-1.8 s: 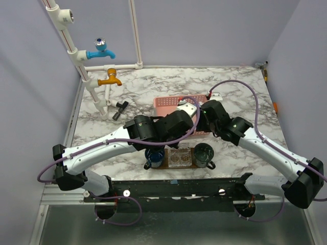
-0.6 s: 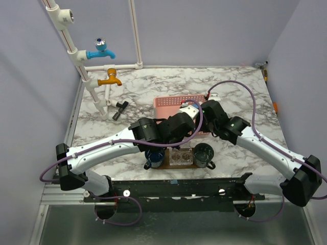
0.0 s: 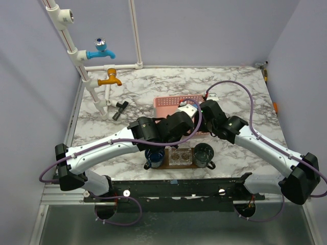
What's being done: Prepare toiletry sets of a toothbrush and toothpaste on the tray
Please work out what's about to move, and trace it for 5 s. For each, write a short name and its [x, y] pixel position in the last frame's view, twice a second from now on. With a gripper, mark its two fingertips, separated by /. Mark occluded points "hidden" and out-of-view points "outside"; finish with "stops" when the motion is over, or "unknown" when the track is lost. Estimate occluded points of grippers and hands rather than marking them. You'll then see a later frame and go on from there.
robot's left gripper: [176, 136]/[176, 136] [176, 136]/[176, 136] [176, 137]/[176, 137] [176, 138]/[176, 138] [177, 138]/[177, 138] [176, 137]/[176, 137] [176, 137]/[176, 137] [176, 137]/[176, 137] [177, 138]/[177, 138] [176, 140]/[176, 140] [174, 143]/[174, 143]

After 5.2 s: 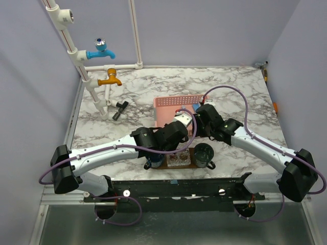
blue toothpaste tube: [199, 115] [199, 115] [199, 115] [199, 115] [199, 115] [199, 115] [199, 115] [199, 115] [197, 113] [196, 102] [190, 93]
robot's left gripper: [175, 143]/[175, 143] [175, 143]/[175, 143] [174, 143]/[176, 144] [171, 140]/[178, 145] [169, 131]/[182, 140] [153, 119]/[170, 126] [142, 121]/[158, 127] [140, 122]/[156, 128] [141, 124]/[157, 130] [144, 122]/[160, 127] [155, 123]/[168, 128]
robot's right gripper: [193, 131]/[204, 130] [193, 131]/[204, 131] [193, 131]/[204, 131] [189, 123]/[200, 123] [189, 115]/[200, 115] [193, 118]/[202, 117] [194, 117]/[203, 117] [195, 118]/[202, 118] [196, 118]/[200, 118] [196, 103]/[199, 104] [188, 95]/[191, 96]

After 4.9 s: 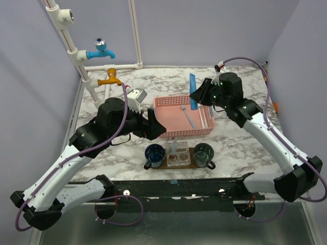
blue toothpaste tube: [193, 92] [177, 99] [168, 102] [165, 104] [164, 108] [163, 111] [160, 121] [159, 128] [158, 135] [160, 138] [162, 138]
robot's left gripper: [152, 123]/[166, 129] [164, 124]/[173, 128] [168, 124]/[176, 127] [168, 121]/[174, 122] [170, 121]/[172, 121] [169, 122]/[171, 123] [162, 135]/[165, 137] [155, 143]/[158, 146] [149, 149]/[153, 153] [148, 152]/[152, 156] [149, 152]/[152, 157]
robot's right gripper: [191, 96]/[193, 96] [175, 101]/[176, 102] [165, 106]/[165, 106] [162, 109]/[163, 109] [162, 111]/[162, 111] [161, 112]/[163, 112] [166, 106]/[171, 105] [166, 114]/[174, 112] [163, 126]/[170, 124] [162, 137]/[166, 136] [160, 138]/[163, 138]

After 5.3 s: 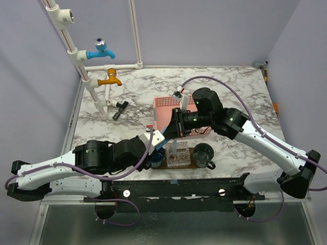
blue toothpaste tube: [162, 138] [164, 139] [168, 141] [183, 130] [191, 132] [188, 140] [183, 142] [182, 144] [181, 146] [181, 148] [180, 150]
robot's left gripper: [149, 153]/[152, 157] [150, 150]/[157, 159] [154, 144]/[165, 158] [144, 129]/[159, 140] [129, 118]/[147, 124] [124, 124]/[142, 125] stops
robot's right gripper: [161, 139]/[162, 138] [164, 139]/[164, 139] [173, 136]/[173, 136] [189, 122]/[189, 122] [194, 126]/[194, 126] [190, 135]/[190, 135] [185, 135]/[185, 135] [184, 137]/[184, 137] [184, 140]/[184, 140] [184, 141]/[184, 141] [183, 143]/[183, 143]

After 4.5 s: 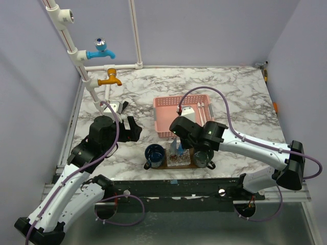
robot's right gripper: [184, 141]/[184, 141] [183, 143]/[183, 143] [184, 143]/[184, 143] [184, 143]/[184, 143] [182, 143]/[186, 142] [176, 132]/[183, 130] [179, 114]/[187, 112] [183, 112]/[190, 111] [185, 118]/[193, 117] [187, 121]/[194, 120] [188, 121]/[189, 121]

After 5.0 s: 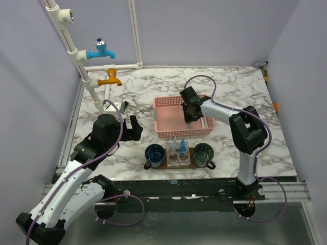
light blue toothbrush: [187, 117] [188, 117] [189, 107] [184, 110] [178, 116] [170, 142] [164, 159] [163, 161] [162, 162] [162, 162] [160, 167]
robot's left gripper: [124, 126]/[142, 128] [123, 126]/[141, 127] [123, 126]/[141, 127] [129, 124]/[146, 126] [139, 117]/[153, 125] [148, 126]/[156, 138] [152, 140]/[153, 154] [151, 148]/[151, 156] [151, 152]/[151, 154] [151, 153]/[151, 154] [150, 157]/[150, 158]
robot's right gripper: [188, 121]/[189, 121] [189, 122]/[189, 122] [189, 108]/[189, 108] [185, 103]/[185, 103] [178, 117]/[178, 117] [172, 146]/[172, 146] [167, 163]/[167, 163] [166, 165]/[166, 165] [165, 166]/[165, 166] [164, 167]/[163, 165] [165, 156]/[166, 149]

